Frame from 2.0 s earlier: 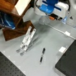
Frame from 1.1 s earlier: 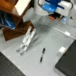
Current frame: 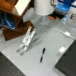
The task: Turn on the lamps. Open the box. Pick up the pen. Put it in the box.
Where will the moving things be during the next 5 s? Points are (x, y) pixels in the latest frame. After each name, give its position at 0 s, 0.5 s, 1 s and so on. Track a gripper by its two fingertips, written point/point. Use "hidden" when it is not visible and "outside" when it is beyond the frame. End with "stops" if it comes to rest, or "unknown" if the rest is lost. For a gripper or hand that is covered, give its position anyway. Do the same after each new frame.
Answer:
gripper: (61, 12)/(71, 16) (63, 14)/(73, 17) (63, 15)/(73, 19) (64, 18)/(72, 20) (66, 21)/(69, 21) (67, 23)/(67, 23) (67, 25)/(67, 25) (66, 29)/(66, 29) (66, 31)/(66, 31) (65, 32)/(65, 32) (65, 32)/(65, 32)

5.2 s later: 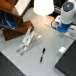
gripper: (65, 31)/(65, 31) (66, 27)/(66, 27) (66, 25)/(66, 25) (63, 22)/(67, 23) (60, 19)/(68, 22) (58, 20)/(68, 24) (54, 23)/(64, 28) (52, 28)/(62, 33) (50, 36)/(60, 40) (51, 42)/(60, 45) (50, 47)/(59, 48)

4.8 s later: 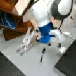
black box lid with metal clasp: (69, 60) (69, 60) (69, 60) (69, 60) (69, 60) (69, 60) (69, 60) (69, 60) (69, 59) (69, 59) (70, 58)
gripper: (51, 46)/(59, 47) (52, 47)/(60, 48) (54, 47)/(62, 46) (57, 49)/(65, 47) (61, 51)/(70, 50) (63, 52)/(71, 50) (65, 51)/(68, 51) (65, 51)/(66, 51) (65, 51)/(66, 51) (66, 49)/(67, 48) (69, 46)/(71, 46)

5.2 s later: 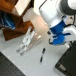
gripper: (70, 46)/(71, 46) (72, 45)/(74, 45) outside outside outside outside outside outside outside outside outside

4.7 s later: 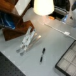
gripper: outside outside outside (63, 33)/outside (56, 32)/(69, 35) (47, 35)/(60, 39) (44, 37)/(56, 41) (42, 41)/(54, 42) (43, 44)/(54, 42) (42, 46)/(53, 42) (41, 49)/(51, 44)

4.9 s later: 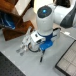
gripper: (41, 48)/(51, 43) (39, 53)/(49, 49) (39, 54)/(48, 50) (37, 54)/(47, 51) (37, 55)/(47, 52) (37, 56)/(47, 54) (37, 56)/(47, 54) (40, 55)/(45, 54) (42, 55)/(42, 55) (42, 55)/(42, 55) (39, 55)/(45, 54)

